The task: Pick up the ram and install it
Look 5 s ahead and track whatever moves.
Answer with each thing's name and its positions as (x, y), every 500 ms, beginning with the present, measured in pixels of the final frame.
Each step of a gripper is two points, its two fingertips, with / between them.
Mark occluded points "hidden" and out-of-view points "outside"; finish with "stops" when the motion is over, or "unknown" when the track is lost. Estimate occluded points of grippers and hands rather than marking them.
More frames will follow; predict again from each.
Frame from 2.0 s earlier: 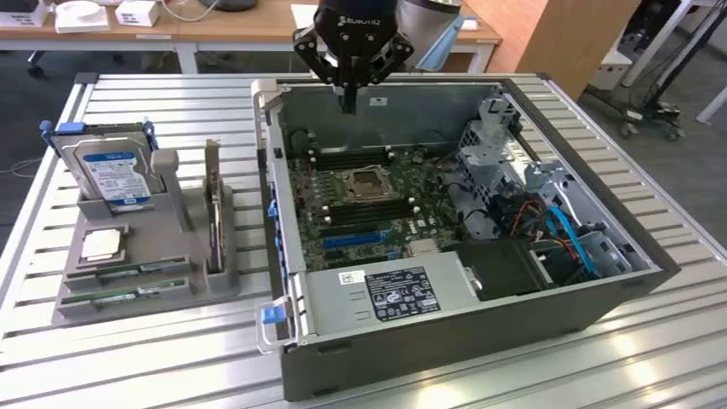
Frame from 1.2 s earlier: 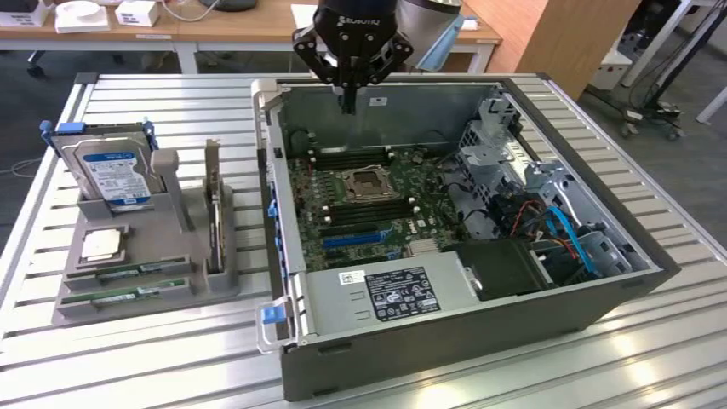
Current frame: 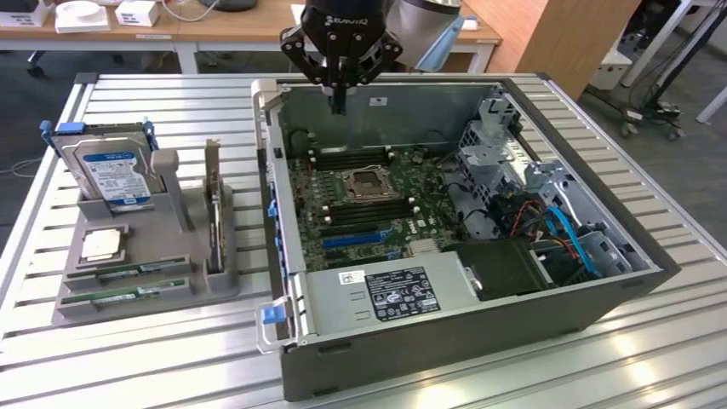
gripper: (337, 110)/(337, 110) (330, 110)/(330, 110) (324, 110)/(324, 110) (320, 110)/(320, 110) (314, 111)/(314, 111) (309, 111)/(309, 111) (304, 111)/(304, 111) (300, 111)/(300, 111) (296, 111)/(296, 111) (292, 111)/(292, 111) (288, 112)/(288, 112)

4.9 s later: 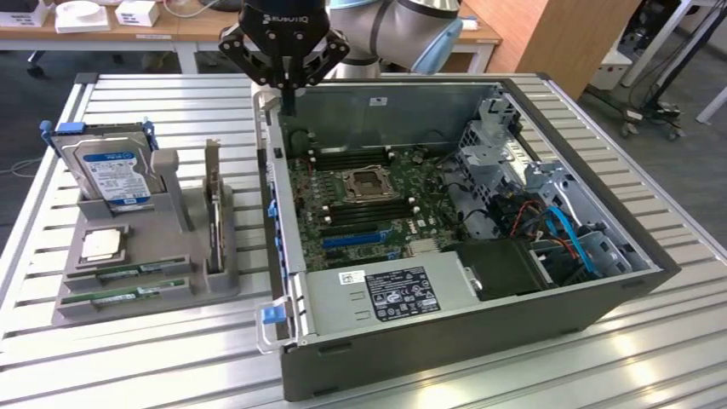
gripper: (289, 112)/(289, 112) (285, 112)/(284, 112) (280, 112)/(280, 112) (275, 112)/(275, 112) (269, 112)/(269, 112) (264, 112)/(263, 112) (257, 113)/(257, 113) (250, 113)/(249, 113) (242, 113)/(242, 113) (234, 113)/(234, 113) (225, 114)/(225, 114)

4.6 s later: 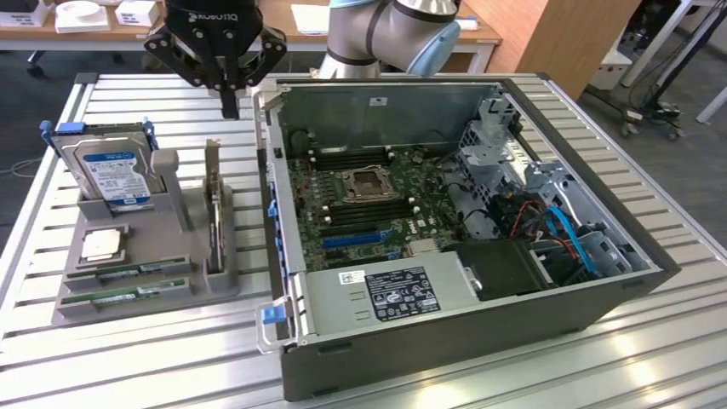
gripper: (233, 113)/(232, 113) (224, 114)/(223, 114) (214, 114)/(214, 114) (204, 114)/(204, 114) (194, 115)/(194, 115) (184, 115)/(184, 115) (173, 115)/(172, 115) (161, 116)/(161, 116) (149, 116)/(149, 116) (138, 116)/(138, 116) (126, 117)/(125, 117)

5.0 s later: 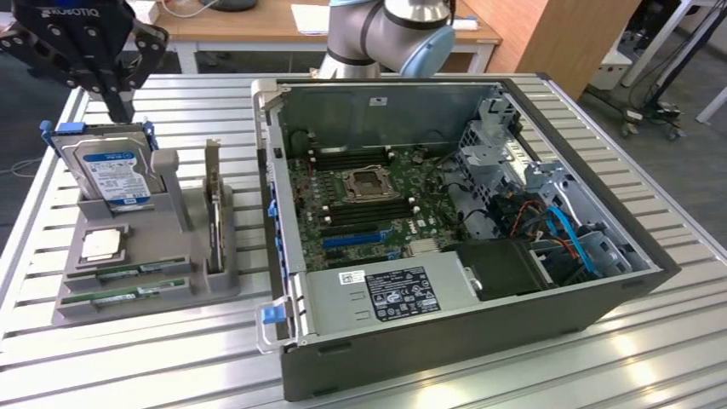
gripper: (126, 117)/(125, 117) (114, 117)/(114, 117) (110, 117)/(110, 117) (110, 117)/(110, 117) (110, 118)/(110, 118) (109, 122)/(109, 122) (108, 127)/(107, 127) stops

